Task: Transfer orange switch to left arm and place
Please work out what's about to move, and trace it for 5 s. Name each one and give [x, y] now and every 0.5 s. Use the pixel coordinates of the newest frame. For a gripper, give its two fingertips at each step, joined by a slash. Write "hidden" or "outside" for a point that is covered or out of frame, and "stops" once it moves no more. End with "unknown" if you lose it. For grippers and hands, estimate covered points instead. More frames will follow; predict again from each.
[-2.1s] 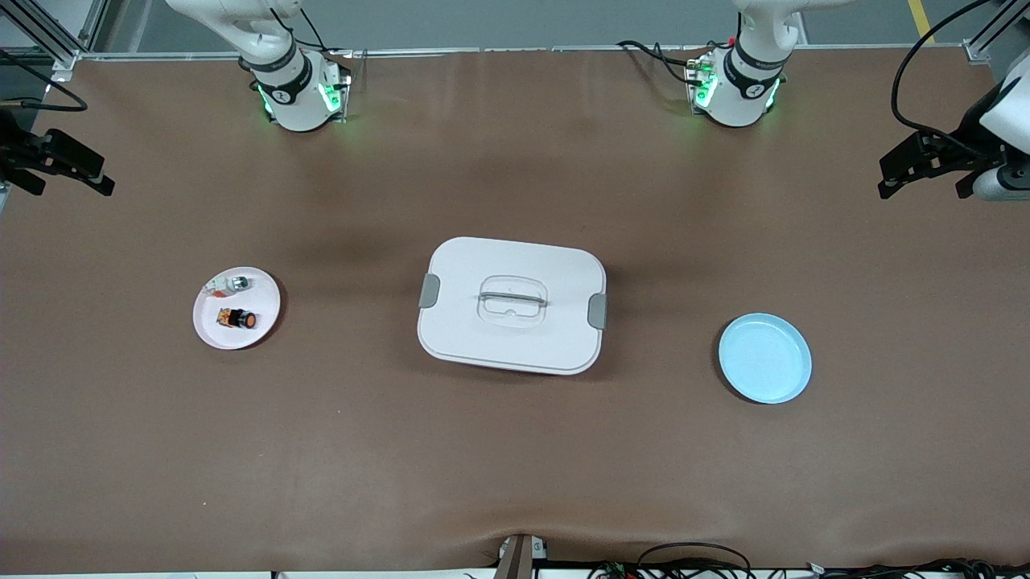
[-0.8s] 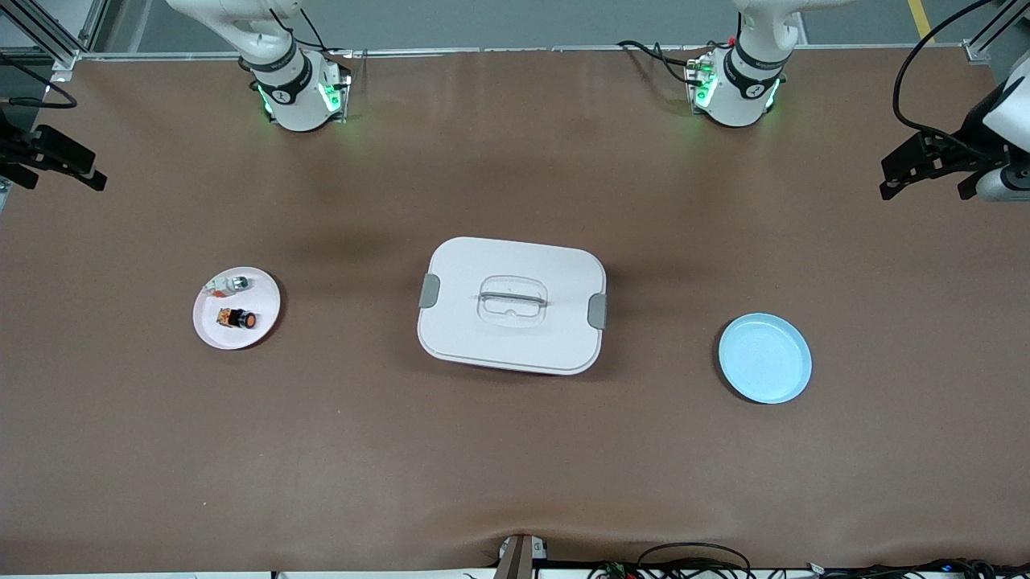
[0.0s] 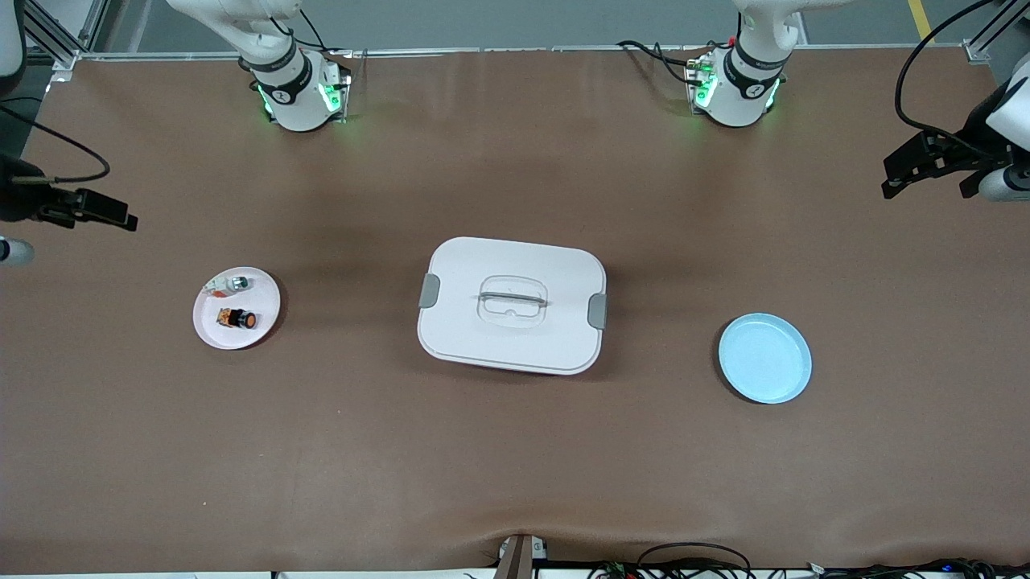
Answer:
robot's left gripper: [887, 193]/[959, 192] [886, 192]/[958, 192] [883, 189]/[955, 189] [882, 188]/[954, 188] [882, 188]/[953, 188] [881, 189]/[952, 189] [881, 189]/[952, 189] [879, 189]/[950, 189] [871, 188]/[941, 189] [866, 189]/[935, 191] [844, 192]/[911, 195]
robot's right gripper: [77, 222]/[134, 225] [94, 259]/[147, 263] [132, 286]/[179, 291] [166, 300]/[209, 305] [190, 309]/[230, 315] [205, 311]/[244, 316] [220, 313]/[257, 318] [219, 314]/[256, 320] [220, 314]/[257, 320] stops

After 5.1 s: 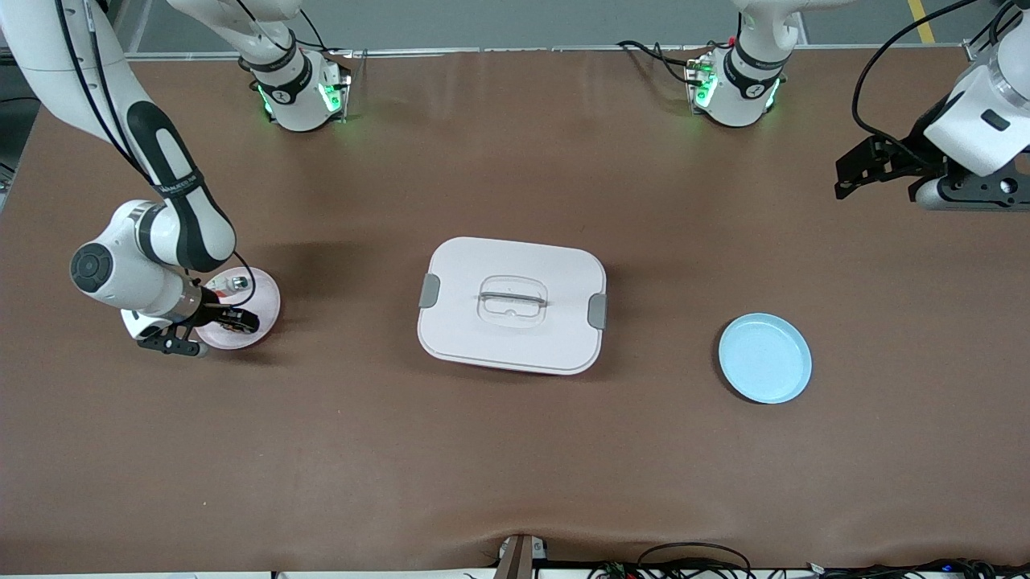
orange and black switch: [237, 320] [235, 312] [292, 293] [358, 274] [426, 263] [463, 263] [485, 265] [503, 268] [511, 272] stops
robot's left gripper: [840, 193]/[907, 196] [818, 194]/[884, 198] [786, 188]/[846, 193] [727, 183]/[779, 195] [622, 174]/[667, 190] [555, 200]/[593, 213] [508, 238]/[540, 246] [496, 247]/[524, 253] [496, 249]/[524, 259] [504, 260]/[530, 271] [504, 261]/[520, 268]
robot's right gripper: [225, 320]/[252, 325] [222, 305]/[250, 314] [276, 279]/[303, 296] [359, 258]/[383, 283] [423, 247]/[442, 279] [462, 250]/[476, 286] [485, 252]/[495, 291] [502, 250]/[507, 291] [511, 256]/[515, 298] stops

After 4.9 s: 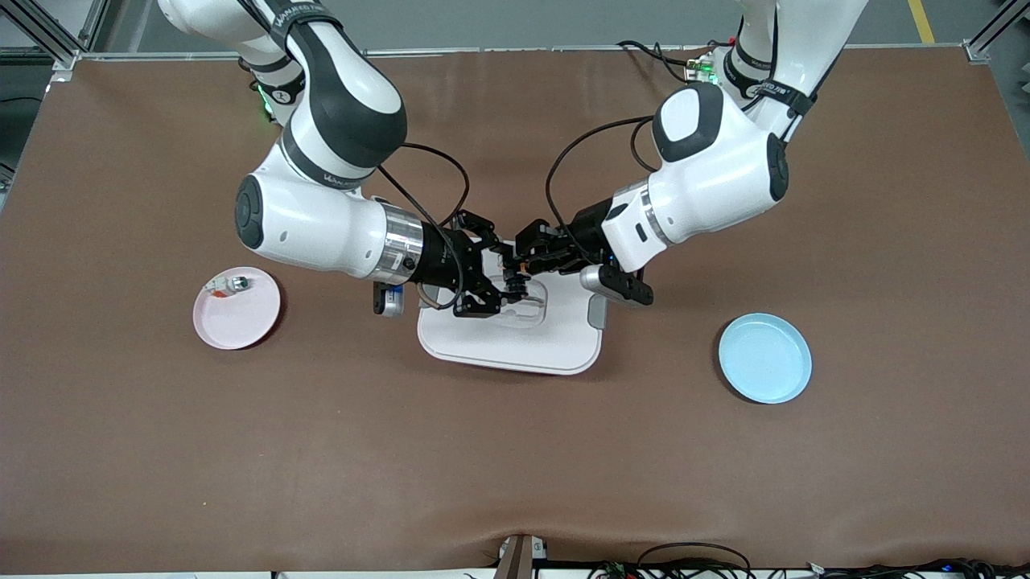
orange and black switch: [515, 273] [516, 275] [540, 287] [582, 309] [626, 328] [695, 329] [741, 340] [749, 345] [758, 351] [764, 355] [768, 358]
robot's left gripper: [504, 261]/[524, 270] [504, 263]/[519, 268] [513, 269]/[527, 276] [546, 291]/[562, 298] [617, 310]/[634, 318] [692, 313]/[706, 326] [748, 325]/[760, 341] [764, 334]/[773, 350] [761, 342]/[768, 358] [772, 348]/[777, 364] [777, 352]/[780, 367]
robot's right gripper: [515, 254]/[518, 297] [515, 255]/[518, 298] [511, 248]/[515, 304] [468, 248]/[483, 301] [338, 259]/[373, 294] [213, 265]/[260, 282] [120, 269]/[174, 272] [79, 259]/[135, 258] [67, 256]/[126, 255] [59, 259]/[119, 259] [49, 260]/[111, 260]

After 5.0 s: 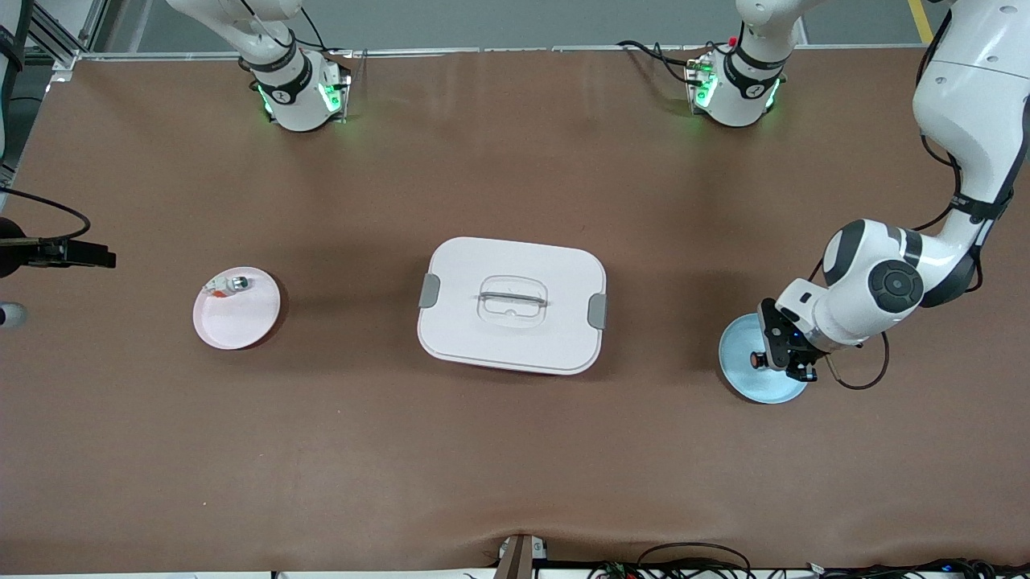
robot's left gripper: [777, 351]/[780, 367] [773, 348]/[776, 363] [773, 348]/[775, 363] [781, 343]/[789, 382] [808, 343]/[828, 388] [839, 343]/[871, 389] [844, 349]/[891, 389] [845, 337]/[903, 358] [849, 312]/[908, 314] [841, 297]/[905, 294] [880, 260]/[950, 251]
robot's right gripper: [49, 260]/[112, 260] [43, 257]/[106, 258] [23, 242]/[90, 243] [28, 235]/[94, 238] [39, 236]/[104, 236] [38, 231]/[104, 230] [36, 222]/[102, 222] [34, 220]/[101, 219] [47, 211]/[113, 209] [52, 196]/[117, 194] [57, 194]/[121, 192]

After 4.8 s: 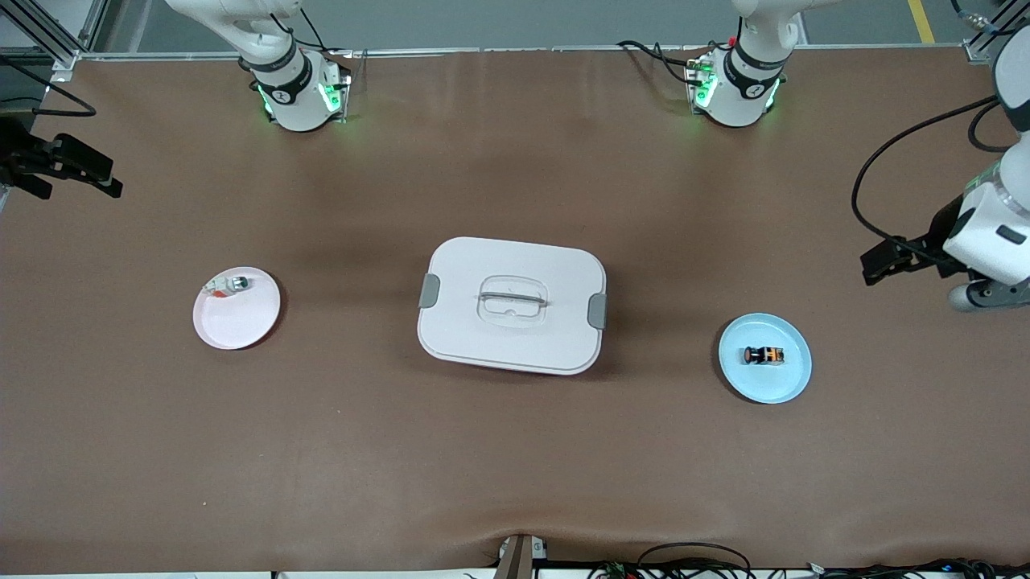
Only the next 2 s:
robot's left gripper: [869, 279]/[937, 272] [890, 228]/[962, 220] [904, 201]/[977, 194] [893, 193]/[965, 191] [880, 187]/[950, 188]

